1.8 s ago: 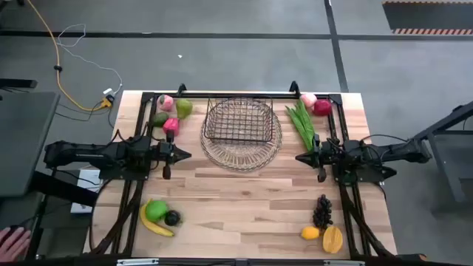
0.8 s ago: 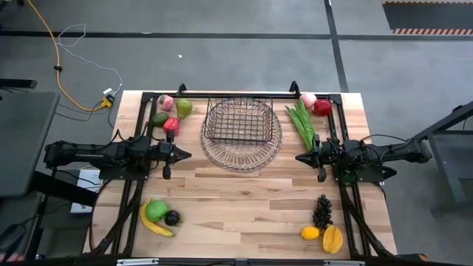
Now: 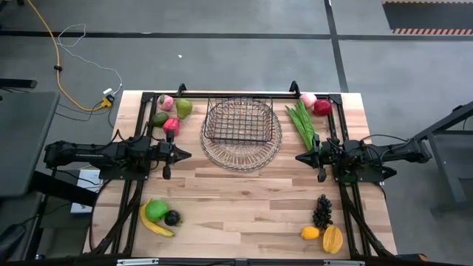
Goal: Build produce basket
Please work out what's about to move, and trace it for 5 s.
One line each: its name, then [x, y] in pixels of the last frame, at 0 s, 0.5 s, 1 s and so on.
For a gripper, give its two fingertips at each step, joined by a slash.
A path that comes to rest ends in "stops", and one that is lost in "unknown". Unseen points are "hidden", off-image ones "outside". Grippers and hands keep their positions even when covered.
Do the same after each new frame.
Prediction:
robot's left gripper: [191, 156]/[191, 157] [191, 156]/[191, 157] [191, 156]/[191, 157] [191, 156]/[191, 157] [191, 156]/[191, 157] [191, 156]/[191, 157] [176, 138]/[176, 139] [185, 119]/[188, 122] [165, 118]/[178, 125] [162, 119]/[175, 125] [165, 124]/[179, 128]

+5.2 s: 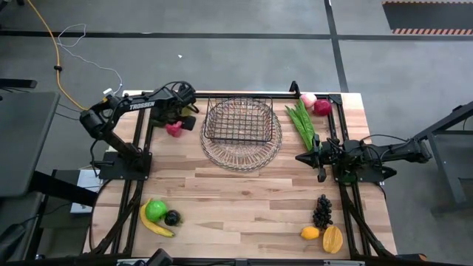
red bell pepper: [174, 129] [176, 129] [177, 133] [176, 130] [189, 118] [191, 128] [191, 133] stops
robot's left gripper: [168, 123]/[182, 127] [171, 124]/[183, 129] [173, 131]/[184, 137] [175, 128]/[183, 134] [191, 110]/[198, 115] [197, 124]/[198, 133] [197, 127]/[198, 138] stops
robot's right gripper: [295, 158]/[295, 158] [295, 158]/[295, 158] [295, 158]/[295, 158] [295, 158]/[295, 158] [295, 158]/[295, 158] [295, 158]/[295, 158] [302, 144]/[302, 144] [298, 135]/[298, 135] [272, 138]/[272, 138] [268, 143]/[271, 132] [266, 147]/[269, 134]

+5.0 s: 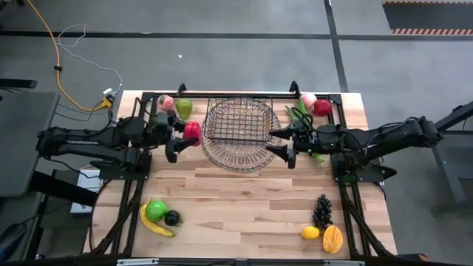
red bell pepper: [192, 133] [220, 114] [233, 106] [233, 118] stops
robot's left gripper: [199, 126]/[200, 137] [221, 108]/[228, 119] [227, 108]/[234, 116] [229, 118]/[239, 120] [228, 117]/[239, 119] [227, 116]/[242, 119] [229, 105]/[244, 107] [223, 92]/[234, 105] [206, 122]/[209, 139] [203, 127]/[205, 144] [198, 123]/[197, 140]
robot's right gripper: [266, 147]/[269, 134] [266, 145]/[269, 133] [266, 145]/[269, 134] [266, 145]/[269, 133] [266, 145]/[269, 133] [266, 145]/[269, 133] [266, 145]/[269, 133] [266, 145]/[269, 133] [266, 145]/[269, 133] [273, 133]/[282, 126] [309, 142]/[323, 139]

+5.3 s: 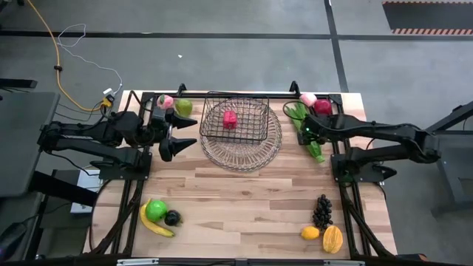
green leafy vegetable: [305, 129] [305, 129] [306, 130] [282, 111] [257, 93] [241, 84] [236, 91] [231, 98] [230, 101] stops
robot's right gripper: [307, 139]/[322, 138] [306, 140]/[320, 137] [304, 141]/[317, 138] [305, 138]/[309, 137] [275, 102]/[277, 100] [234, 97]/[235, 93] [236, 107]/[237, 104] [238, 109]/[240, 103] [238, 111]/[242, 99] [246, 124]/[249, 111] [261, 140]/[263, 127]

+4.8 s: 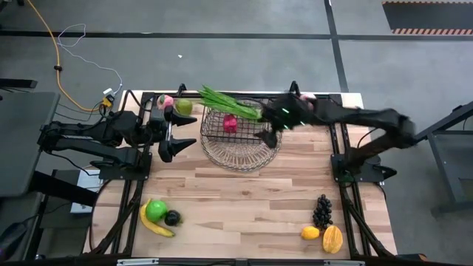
yellow lemon: [310, 233] [310, 233] [310, 233] [310, 233] [310, 233] [310, 233] [299, 218] [275, 180] [247, 133] [247, 128] [250, 107]
robot's right gripper: [255, 136]/[258, 124] [269, 146]/[269, 132] [269, 154]/[269, 142] [297, 222]/[297, 209] [310, 239]/[311, 224] [310, 237]/[311, 222] [305, 229]/[305, 222] [252, 176]/[254, 166] [243, 139]/[244, 130] [242, 130]/[245, 122] [249, 115]/[253, 108]

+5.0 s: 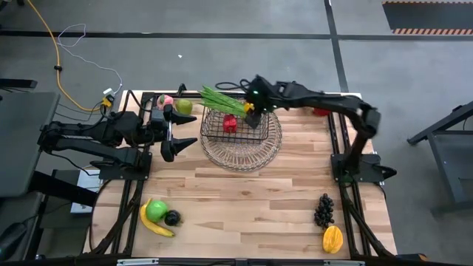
yellow lemon: [250, 107] [248, 113] [248, 119] [247, 125] stops
robot's left gripper: [197, 119]/[197, 139] [197, 119]/[197, 139] [196, 118]/[197, 138] [196, 117]/[198, 136] [196, 118]/[197, 138] [196, 118]/[197, 138] [196, 119]/[197, 138] [196, 118]/[197, 138] [197, 121]/[198, 140] [189, 168]/[187, 187] [161, 195]/[151, 214]
robot's right gripper: [249, 115]/[253, 108] [249, 123]/[253, 117] [250, 126]/[253, 119] [248, 128]/[252, 116] [251, 140]/[250, 127] [273, 145]/[264, 131] [263, 149]/[264, 133] stops

